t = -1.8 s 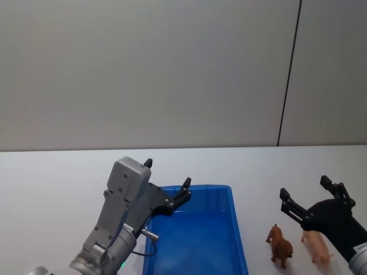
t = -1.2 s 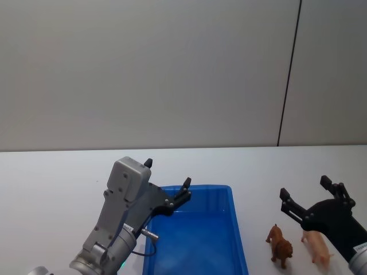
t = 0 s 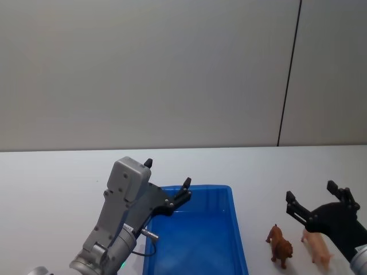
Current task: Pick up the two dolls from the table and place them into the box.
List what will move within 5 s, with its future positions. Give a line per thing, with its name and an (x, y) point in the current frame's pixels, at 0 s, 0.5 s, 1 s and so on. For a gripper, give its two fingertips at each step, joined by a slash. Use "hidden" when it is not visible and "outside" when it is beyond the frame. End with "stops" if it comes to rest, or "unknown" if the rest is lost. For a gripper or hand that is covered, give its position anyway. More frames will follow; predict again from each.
pink toy pig: (316, 246) (316, 246) (316, 246) (316, 245) (316, 240) (315, 235) (307, 216) (280, 199) (235, 208) (199, 230) (183, 245)
right gripper: (288, 192)/(330, 182) (302, 203)/(343, 195) (305, 219)/(345, 211) (308, 232)/(346, 225) (310, 236)/(339, 231) (312, 241)/(332, 236) (305, 227)/(322, 221) (279, 210)/(295, 203) (237, 213)/(253, 204) (210, 220)/(233, 206) (214, 224)/(244, 206)

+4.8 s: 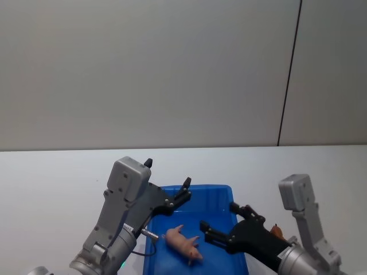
brown toy lion: (280, 245) (280, 245) (280, 245) (280, 245) (280, 244) (272, 236) (251, 222) (229, 207) (204, 233) (179, 259) (174, 264)
left gripper: (150, 159)/(189, 178) (150, 159)/(189, 178) (150, 159)/(189, 178) (150, 159)/(189, 178) (150, 159)/(189, 178) (150, 159)/(189, 178) (150, 159)/(189, 178) (150, 159)/(189, 178) (150, 159)/(189, 178) (150, 159)/(189, 178) (145, 166)/(184, 183)
right gripper: (202, 222)/(232, 204) (231, 226)/(263, 209) (259, 229)/(295, 214) (272, 239)/(307, 225) (276, 246)/(300, 235) (272, 239)/(287, 230) (251, 223)/(267, 212) (231, 207)/(247, 195) (236, 209)/(261, 195) (241, 210)/(276, 195) (255, 212)/(293, 197)

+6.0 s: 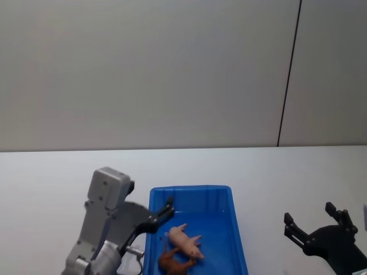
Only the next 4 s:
round blue toy: hidden hidden hidden (104, 272) (104, 271) (105, 263) (119, 234) (151, 220) (207, 271)
left gripper: (132, 182)/(171, 197) (115, 206)/(153, 219) (97, 231)/(136, 241) (80, 255)/(118, 263) (89, 263)/(113, 268) (97, 256)/(113, 261) (112, 226)/(125, 231) (138, 199)/(153, 208) (164, 188)/(190, 206)

